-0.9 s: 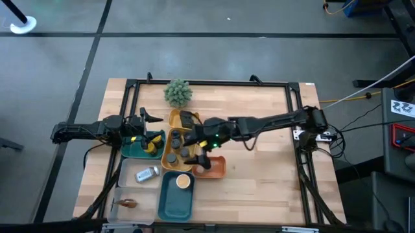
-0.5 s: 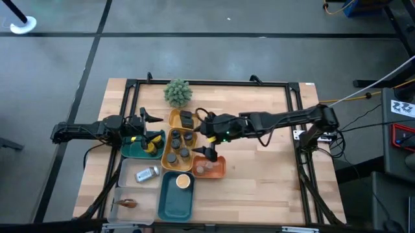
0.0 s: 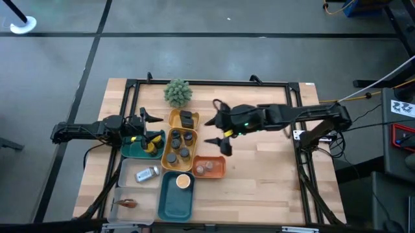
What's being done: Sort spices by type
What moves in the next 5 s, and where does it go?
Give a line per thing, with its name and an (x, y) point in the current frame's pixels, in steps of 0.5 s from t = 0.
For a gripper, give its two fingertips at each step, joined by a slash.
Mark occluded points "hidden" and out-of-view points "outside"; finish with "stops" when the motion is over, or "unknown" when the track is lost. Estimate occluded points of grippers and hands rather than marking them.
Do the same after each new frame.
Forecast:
robot's right gripper: (203, 141)/(204, 126) (231, 121)/(233, 114) (255, 126)/(255, 124) (260, 130)/(260, 130) (259, 135)/(259, 135) (256, 139)/(256, 138) (256, 135)/(256, 135) (258, 138)/(258, 138) (259, 124)/(259, 124) stops

